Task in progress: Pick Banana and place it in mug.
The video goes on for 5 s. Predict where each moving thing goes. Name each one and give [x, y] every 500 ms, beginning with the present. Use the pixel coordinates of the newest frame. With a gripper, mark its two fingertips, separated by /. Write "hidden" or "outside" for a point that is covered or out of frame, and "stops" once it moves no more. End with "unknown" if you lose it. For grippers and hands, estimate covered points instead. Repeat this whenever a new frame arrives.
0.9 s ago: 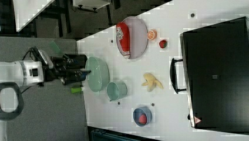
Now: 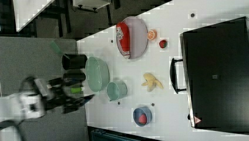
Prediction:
yellow peeled toy banana: [152, 82] [152, 82] [152, 82] [152, 81] [153, 80] [145, 80] [136, 80] [107, 82] [86, 86] [87, 91] [95, 91]
black robot gripper: [95, 95]/[83, 80] [118, 90]/[108, 81] [142, 84]/[133, 82] [155, 82]/[149, 83] [161, 83]/[158, 83] [154, 84]/[151, 83] [144, 85]/[141, 84] [116, 89]/[114, 88] [95, 93]/[93, 92] [94, 98]/[91, 96] [100, 99]/[97, 96]

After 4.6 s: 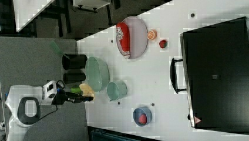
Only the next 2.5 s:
yellow peeled toy banana: [87, 92] [97, 91] [106, 91] [114, 90] stops
black robot gripper: [93, 99]/[91, 97] [101, 99]/[98, 95] [109, 99]/[104, 94] [113, 98]/[108, 92] [96, 97]/[90, 88] [84, 96]/[79, 85]

